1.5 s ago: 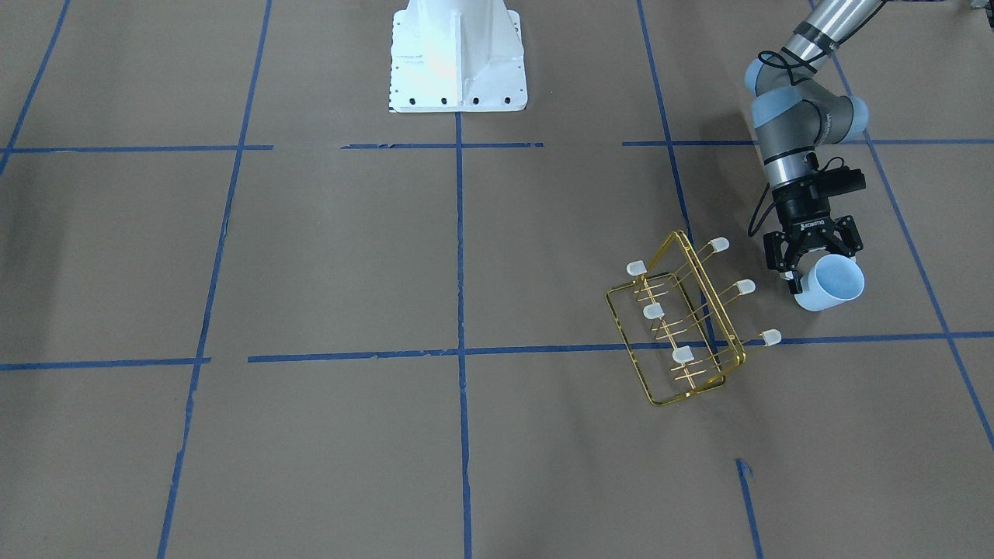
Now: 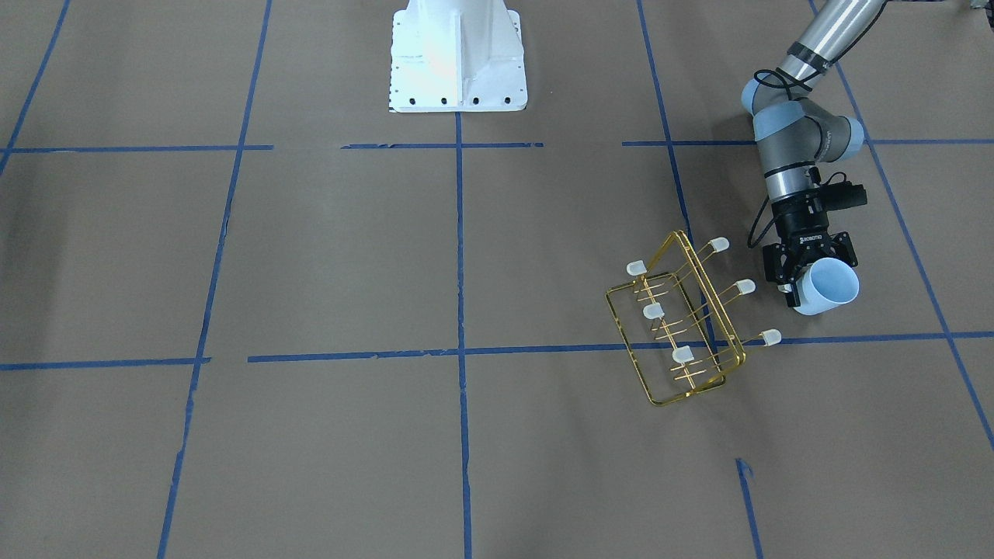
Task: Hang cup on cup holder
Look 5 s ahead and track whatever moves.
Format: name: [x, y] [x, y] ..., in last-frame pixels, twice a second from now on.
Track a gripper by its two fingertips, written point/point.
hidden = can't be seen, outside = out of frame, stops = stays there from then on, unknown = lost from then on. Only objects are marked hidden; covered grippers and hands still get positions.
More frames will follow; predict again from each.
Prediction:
light blue cup: [825, 287] [824, 288] [824, 288] [836, 268] [849, 248] [873, 228] [900, 208] [929, 199] [909, 199] [871, 202] [833, 207]
robot's left gripper: [843, 300]/[796, 309] [841, 300]/[795, 309] [836, 303]/[796, 310] [836, 302]/[801, 308] [861, 273]/[817, 278] [896, 242]/[842, 249] [941, 224]/[882, 240] [971, 208]/[927, 231] [978, 190]/[963, 216] [908, 196]/[917, 214] [842, 201]/[857, 217]

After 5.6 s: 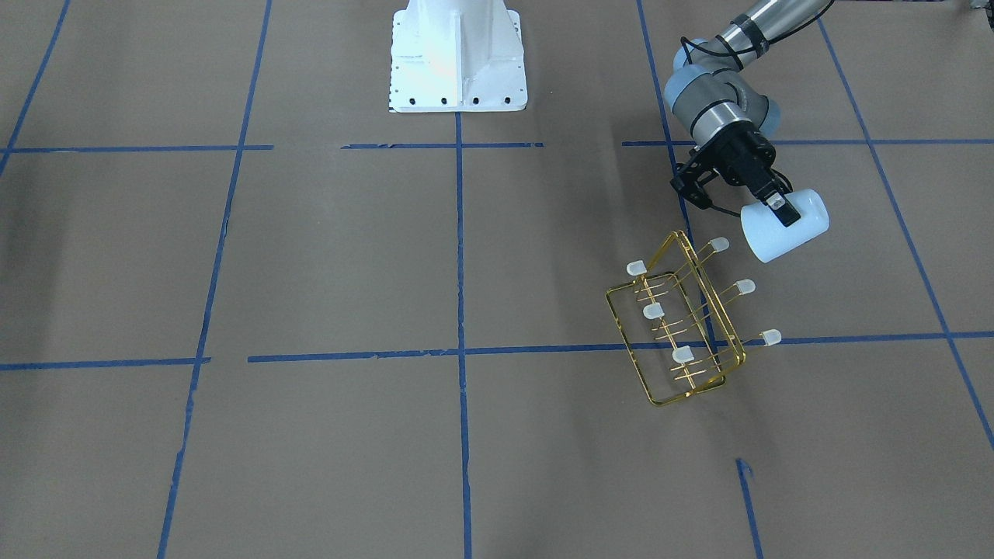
light blue cup: [786, 225] [762, 232] [750, 237] [739, 241] [727, 246] [716, 253] [707, 259] stops
robot's left gripper: [794, 223]/[812, 237] [769, 231]/[789, 244] [752, 240]/[772, 252] [740, 244]/[760, 256] [733, 244]/[753, 256] [724, 237]/[751, 254] [741, 223]/[765, 244] [814, 181]/[819, 212] [860, 158]/[818, 200] [828, 186]/[758, 201] [767, 203]/[707, 186]

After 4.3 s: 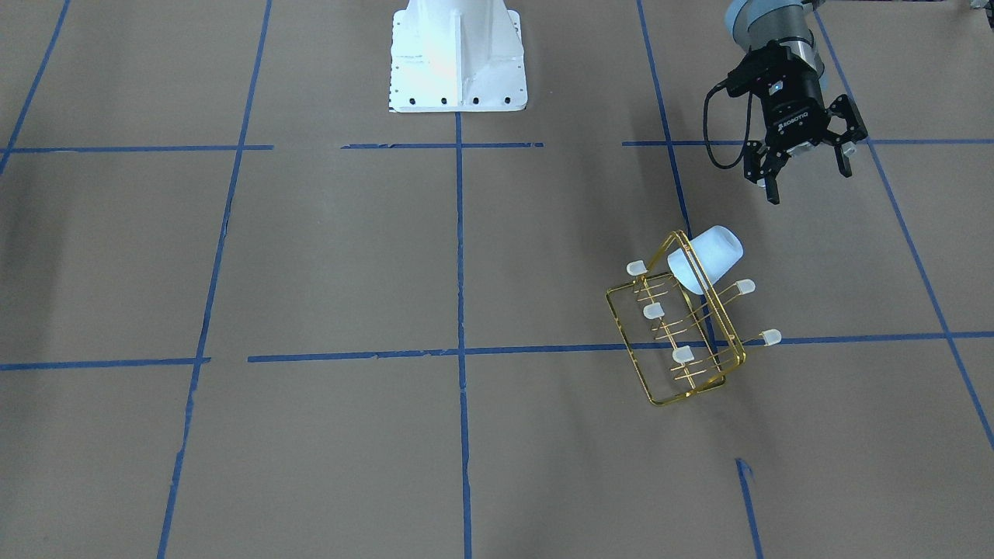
robot's left gripper: [843, 176]/[777, 203] [787, 202]/[721, 194] [766, 203]/[710, 178] [823, 222]/[767, 194] [948, 226]/[885, 199] outside outside outside outside outside outside

